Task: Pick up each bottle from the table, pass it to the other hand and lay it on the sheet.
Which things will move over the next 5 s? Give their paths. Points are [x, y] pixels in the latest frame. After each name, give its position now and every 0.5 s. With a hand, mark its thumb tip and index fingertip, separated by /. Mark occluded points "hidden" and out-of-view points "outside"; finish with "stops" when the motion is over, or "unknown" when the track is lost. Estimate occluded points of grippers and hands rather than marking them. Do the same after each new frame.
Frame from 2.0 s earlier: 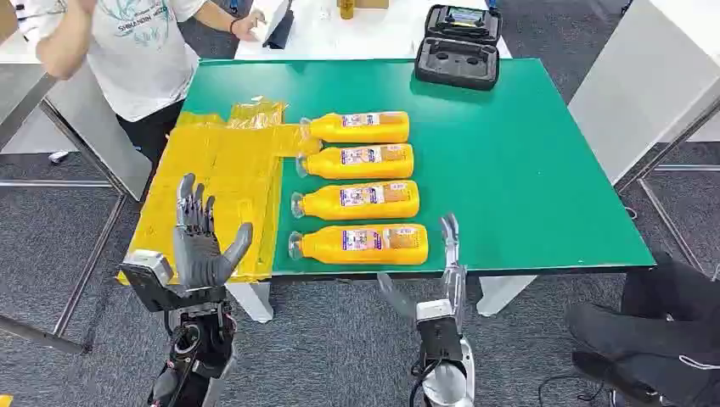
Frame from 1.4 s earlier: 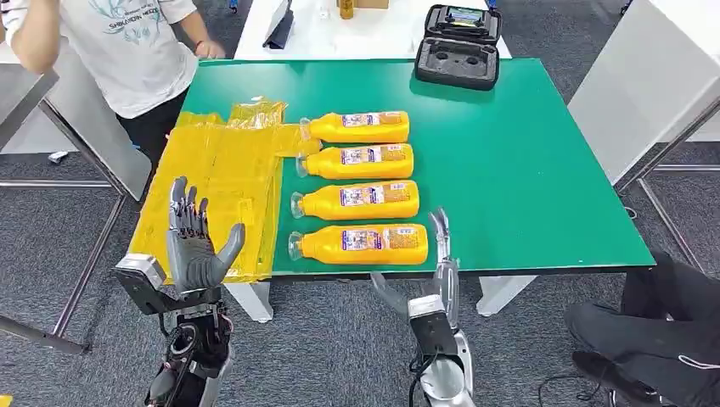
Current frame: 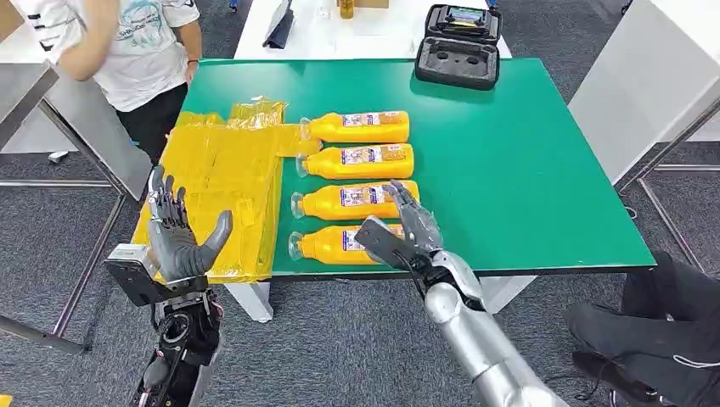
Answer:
left robot hand: [227, 211]/[182, 188] [223, 208]/[179, 188] [221, 210]/[177, 192] [221, 215]/[177, 197] [221, 218]/[178, 200] stops
right robot hand: [367, 252]/[385, 187] [357, 255]/[353, 195] [362, 254]/[356, 195] [366, 252]/[356, 195] [375, 257]/[360, 201] [377, 260]/[360, 204] [377, 262]/[359, 207] [378, 266]/[359, 210] [383, 271]/[367, 217] [388, 270]/[373, 220] [389, 271]/[376, 224]
human hand on the right: [187, 73]/[190, 84] [187, 72]/[190, 83] [96, 39]/[88, 61] [85, 26]/[71, 43] [85, 32]/[71, 50] [88, 39]/[74, 56] [91, 45]/[77, 60] [94, 50]/[81, 65] [98, 55]/[85, 70] [107, 60]/[95, 74] [121, 69]/[109, 83]

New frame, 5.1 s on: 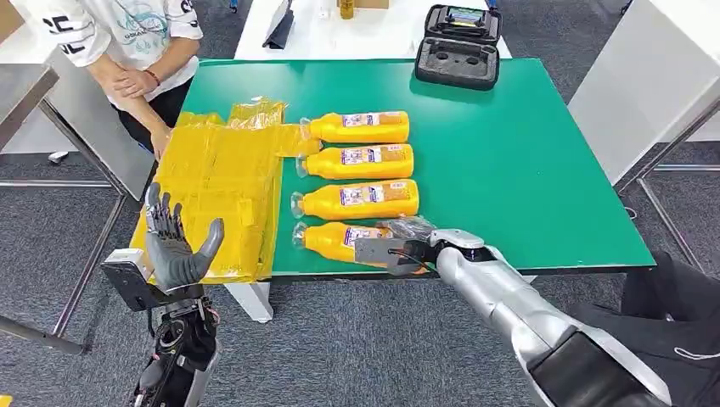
orange detergent bottle: [362, 245] [332, 228] [302, 210] [286, 210] [289, 224] [299, 237] [300, 241] [305, 241] [305, 243] [299, 245] [291, 248]
left robot hand: [218, 219]/[179, 203] [218, 221]/[181, 201] [218, 223]/[183, 199] [243, 230]/[209, 202] [281, 239]/[247, 202] [303, 243]/[272, 197] [314, 241]/[291, 195] [328, 252]/[310, 199] [330, 259]/[320, 204] [325, 261]/[322, 210] [313, 264]/[313, 230]
right robot hand: [389, 271]/[377, 225] [360, 261]/[356, 210] [331, 250]/[335, 196] [313, 255]/[322, 198] [313, 272]/[323, 215] [319, 285]/[332, 231] [316, 286]/[335, 237] [315, 287]/[335, 239] [314, 289]/[334, 239] [311, 291]/[331, 240] [308, 295]/[326, 243]
human hand on the right: [124, 71]/[112, 84] [131, 81]/[120, 95] [139, 91]/[127, 106] [147, 102]/[139, 119] [152, 108]/[148, 128] outside outside outside outside outside outside

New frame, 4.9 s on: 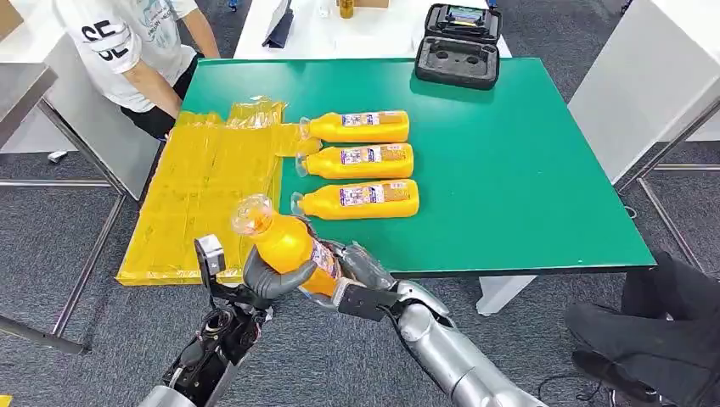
orange detergent bottle: [290, 247] [292, 248] [270, 227] [248, 206] [226, 184] [221, 184] [215, 183] [204, 201] [198, 217] [201, 227] [204, 236]
left robot hand: [313, 263]/[313, 229] [316, 266]/[314, 233] [296, 242]/[285, 210] [276, 218]/[257, 187] [257, 193]/[228, 164] [247, 200]/[235, 161] [238, 206]/[242, 157] [227, 222]/[235, 174] [222, 238]/[231, 192] [227, 247]/[235, 201] [232, 257]/[239, 211]
right robot hand: [307, 295]/[325, 243] [312, 299]/[328, 244] [329, 292]/[333, 236] [346, 284]/[338, 227] [363, 277]/[343, 219] [375, 269]/[352, 212] [387, 262]/[362, 205] [381, 253]/[353, 198] [374, 246]/[346, 194] [373, 242]/[347, 193] [373, 238]/[349, 191]

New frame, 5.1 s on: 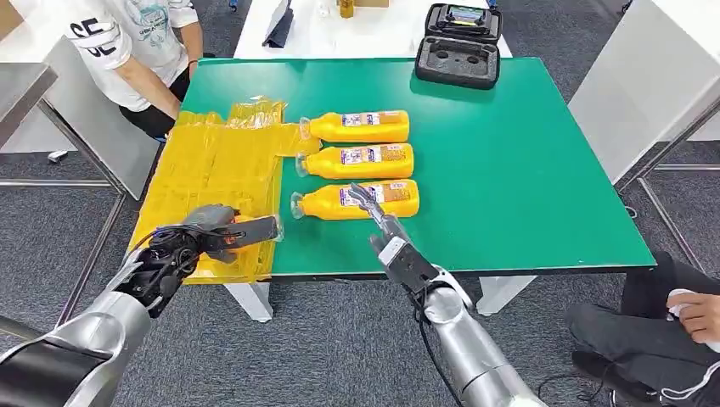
orange detergent bottle: [205, 238] [206, 239] [206, 239] [207, 239] [208, 239] [208, 239] [208, 239] [208, 239] [208, 239] [207, 228] [206, 175]
orange detergent bottle: [358, 200] [358, 200] [358, 200] [358, 200] [358, 200] [358, 200] [358, 200] [360, 206] [370, 229] stops
left robot hand: [233, 259]/[240, 212] [235, 259]/[241, 210] [236, 260]/[243, 207] [235, 258]/[246, 206] [231, 249]/[251, 204] [235, 234]/[250, 188] [190, 155]/[167, 113] [188, 151]/[149, 114] [210, 169]/[155, 140] [217, 175]/[157, 142] [219, 176]/[157, 145]
right robot hand: [372, 237]/[349, 191] [371, 239]/[348, 194] [369, 240]/[348, 196] [369, 245]/[350, 202] [371, 254]/[355, 211] [371, 255]/[357, 212] [374, 255]/[361, 212] [368, 237]/[379, 182] [382, 193]/[401, 132] [385, 208]/[394, 146] [380, 233]/[380, 175]
human hand on the left: outside outside outside outside outside outside [152, 28]/[163, 47] [200, 103]/[204, 114] [174, 143]/[176, 155] [159, 234]/[147, 257] [180, 154]/[171, 171]
human hand on the right: outside outside outside outside outside outside [193, 2]/[182, 4] [296, 168]/[319, 184] [308, 206]/[328, 226] [241, 152]/[255, 160] [157, 107]/[165, 115]
seated bystander's hand: [678, 295]/[667, 304] [682, 297]/[671, 305] [686, 299]/[674, 306] [690, 300]/[678, 307] [694, 296]/[684, 304] [708, 274]/[703, 288] outside outside outside outside outside

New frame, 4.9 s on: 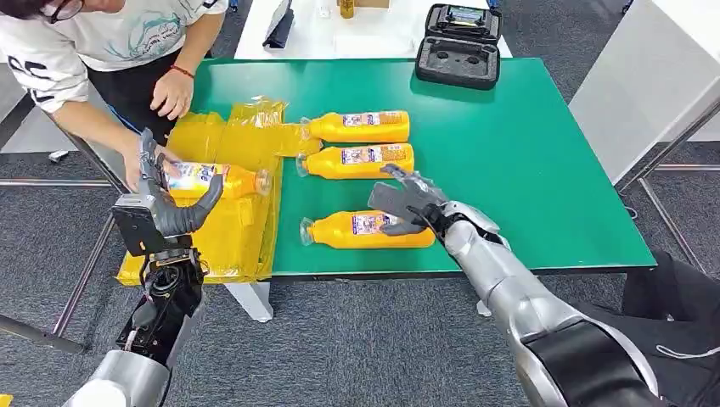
orange detergent bottle: [205, 181] [212, 150] [220, 108] stops
left robot hand: [218, 175]/[156, 145] [221, 177]/[159, 146] [219, 179]/[161, 150] [219, 182]/[163, 158] [220, 185]/[164, 166] [221, 190]/[165, 172] [221, 196]/[167, 178] [221, 198]/[168, 180] [221, 200]/[168, 182] [221, 201]/[169, 184] [219, 205]/[173, 187]
right robot hand: [380, 228]/[381, 169] [381, 254]/[376, 199] [386, 255]/[378, 200] [390, 253]/[383, 199] [391, 252]/[386, 201] [393, 252]/[393, 209] [401, 270]/[390, 217] [404, 272]/[391, 219] [404, 270]/[395, 220] [404, 269]/[398, 220] [396, 259]/[396, 210]
human hand on the left: [179, 160]/[169, 178] [182, 134]/[178, 145] [199, 99]/[189, 113] outside outside [225, 33]/[232, 44] [224, 39]/[228, 49] [225, 40]/[229, 49] [227, 41]/[231, 50] [229, 42]/[233, 50] [221, 56]/[223, 66]
human hand on the right: [153, 106]/[160, 115] [175, 115]/[187, 118] [174, 82]/[184, 89] [195, 34]/[202, 38] [195, 32]/[201, 39] [217, 34]/[222, 44] [207, 42]/[214, 49] [207, 42]/[214, 49] [217, 41]/[222, 50] [227, 40]/[229, 50] [230, 39]/[230, 50]

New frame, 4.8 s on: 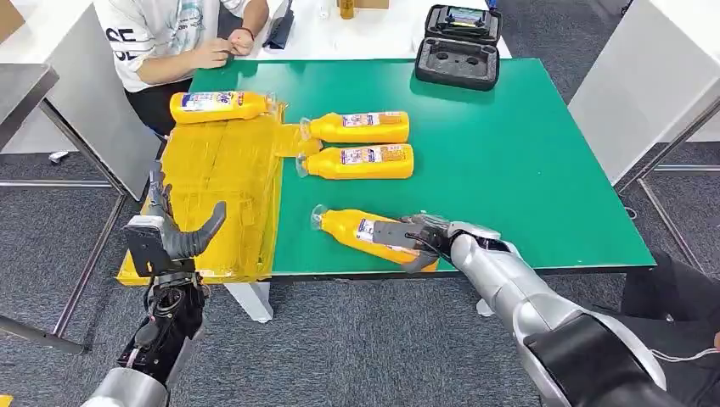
orange detergent bottle: [377, 237] [363, 205] [349, 173] [322, 192] [315, 202] [279, 223] [277, 232] [274, 238] [271, 241] stops
orange detergent bottle: [357, 161] [357, 161] [357, 161] [357, 161] [357, 161] [357, 161] [357, 161] [357, 161] [367, 190] [378, 218] [383, 232]
left robot hand: [222, 202]/[169, 186] [216, 208]/[178, 189] [210, 215]/[187, 192] [228, 229]/[228, 193] [238, 234]/[236, 197] [255, 237]/[246, 203] [267, 247]/[266, 195] [277, 253]/[281, 200] [279, 253]/[289, 207] [279, 251]/[291, 213] [282, 253]/[290, 219]
right robot hand: [404, 268]/[399, 220] [385, 245]/[391, 194] [366, 223]/[383, 168] [343, 248]/[366, 191] [335, 259]/[359, 201] [304, 279]/[322, 219] [302, 288]/[319, 227] [302, 294]/[318, 233] [301, 296]/[316, 235] stops
human hand on the left: [231, 43]/[234, 51] [207, 76]/[205, 89] [183, 110]/[177, 126] [172, 125]/[164, 145] [173, 123]/[165, 144] [175, 124]/[167, 144] [175, 125]/[166, 146] [172, 133]/[161, 156] [166, 149]/[155, 176] [163, 160]/[151, 189] [160, 165]/[149, 194]
human hand on the right: [233, 39]/[234, 51] [225, 39]/[225, 50] [218, 39]/[216, 49] [215, 39]/[213, 48] [215, 39]/[213, 48] [216, 39]/[214, 48] [213, 40]/[211, 49] [237, 85]/[253, 92] [284, 174]/[306, 177] [303, 217]/[325, 219] [301, 223]/[330, 226]

